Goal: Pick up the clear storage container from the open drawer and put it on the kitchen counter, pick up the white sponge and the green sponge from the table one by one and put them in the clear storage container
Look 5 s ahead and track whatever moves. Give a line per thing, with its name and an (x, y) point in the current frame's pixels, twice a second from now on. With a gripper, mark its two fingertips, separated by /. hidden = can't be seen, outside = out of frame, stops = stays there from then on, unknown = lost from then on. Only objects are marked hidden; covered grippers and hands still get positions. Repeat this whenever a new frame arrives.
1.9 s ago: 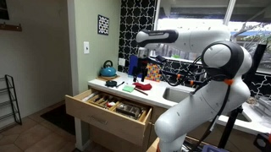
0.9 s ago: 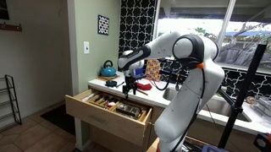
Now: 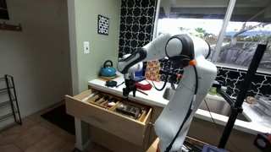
clear storage container: (128, 110) (128, 110) (128, 110) (128, 110) (128, 110) (128, 110) (129, 111) (131, 107) (136, 98) (142, 90) (143, 90)
gripper: (134, 97)/(128, 100) (135, 101)/(129, 105) (131, 102)/(125, 105) (128, 103)/(123, 106) (127, 106)/(122, 110) (125, 109)/(122, 111) (123, 110)/(122, 111) (121, 108)/(121, 108) (127, 97)/(127, 97) (135, 92)/(135, 92) (139, 92)/(139, 92)

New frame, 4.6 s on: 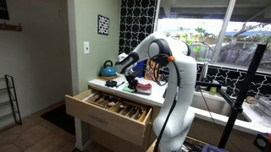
clear storage container: (143, 88) (143, 91) (144, 93) stops
gripper: (136, 91)/(136, 92) (139, 92)/(139, 92) (140, 93)/(140, 94) (141, 93)/(140, 95) (139, 88)/(136, 93) (138, 87)/(135, 92) (133, 82)/(130, 86) (131, 82)/(127, 85) (132, 86)/(128, 88) (130, 87)/(127, 89) (129, 87)/(128, 87)

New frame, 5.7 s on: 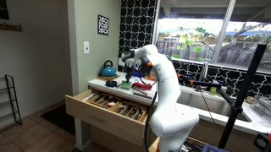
green sponge: (126, 85) (128, 81) (134, 79) (138, 83) (139, 85) (140, 88) (141, 92) stops
gripper: (128, 82)/(128, 82) (129, 78)/(129, 78) (136, 77)/(136, 77) (140, 81)/(140, 81) (141, 83)/(141, 83) (142, 84)/(141, 84) (142, 82)/(140, 84) (140, 80)/(134, 80) (136, 78)/(129, 79) (132, 79)/(126, 80) (130, 80)/(126, 82)

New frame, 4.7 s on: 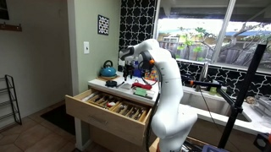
white sponge: (127, 86) (127, 86) (126, 86) (125, 87) (123, 86) (126, 81) (132, 82) (135, 84) (138, 86) (141, 87) (141, 88)
gripper: (131, 79)/(126, 81) (131, 81)/(127, 83) (130, 84)/(128, 86) (129, 86)/(128, 87) (127, 84)/(127, 84) (129, 77)/(129, 77) (134, 79)/(134, 79) (139, 81)/(139, 81) (143, 83)/(143, 83) stops

